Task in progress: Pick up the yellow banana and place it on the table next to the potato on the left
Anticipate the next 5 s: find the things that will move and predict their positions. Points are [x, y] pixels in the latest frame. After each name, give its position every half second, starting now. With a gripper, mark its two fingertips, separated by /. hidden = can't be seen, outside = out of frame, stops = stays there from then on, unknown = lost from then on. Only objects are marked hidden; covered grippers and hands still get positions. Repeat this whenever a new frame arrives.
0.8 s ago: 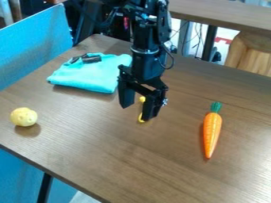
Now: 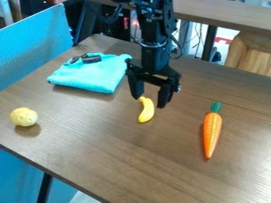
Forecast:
yellow banana: [147, 110] [147, 110] [147, 110] [147, 110] [147, 110] [144, 112] [119, 117] [83, 128] [72, 132] [68, 132] [68, 134]
black robot gripper: [136, 99]/[160, 108] [142, 98]/[169, 106] [143, 104]/[169, 110] [137, 111]/[163, 117] [138, 113]/[159, 117] [138, 114]/[153, 119] [115, 119]/[128, 125] [81, 131]/[93, 138] [69, 134]/[81, 142] [64, 135]/[77, 142] [60, 129]/[81, 139]

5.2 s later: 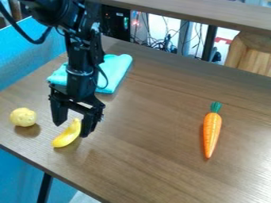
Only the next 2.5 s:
black robot gripper: [58, 126]/[83, 137] [111, 99]/[137, 110] [168, 97]/[197, 108] [190, 113]/[220, 124] stops

